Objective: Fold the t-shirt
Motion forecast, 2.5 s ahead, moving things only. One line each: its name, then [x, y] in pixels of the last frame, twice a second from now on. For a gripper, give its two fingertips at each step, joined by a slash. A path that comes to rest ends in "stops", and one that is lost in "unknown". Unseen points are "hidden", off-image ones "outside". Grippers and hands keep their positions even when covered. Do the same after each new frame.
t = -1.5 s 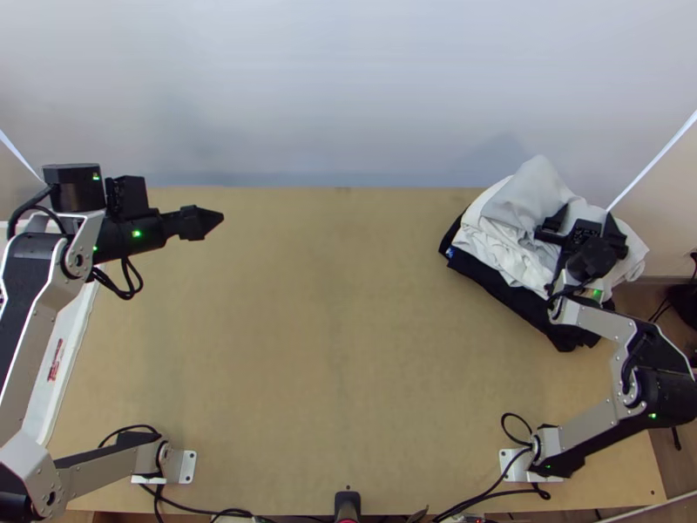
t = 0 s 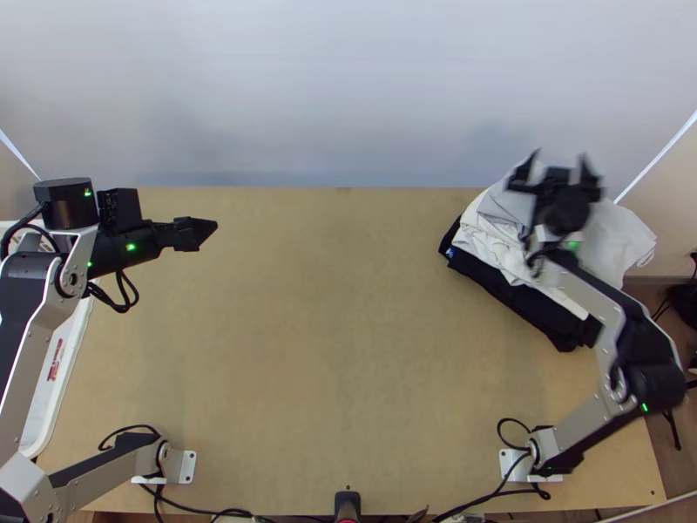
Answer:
robot's left gripper: [187, 229]/[218, 226] [182, 230]/[215, 229] [175, 233]/[209, 233] [95, 213]/[146, 211] [37, 291]/[94, 278] [95, 314]/[141, 303]
robot's right gripper: [539, 147]/[587, 151] [586, 194]/[631, 202] [566, 213]/[610, 221] [647, 167]/outside [568, 310]/[643, 305] [499, 311]/[547, 297]

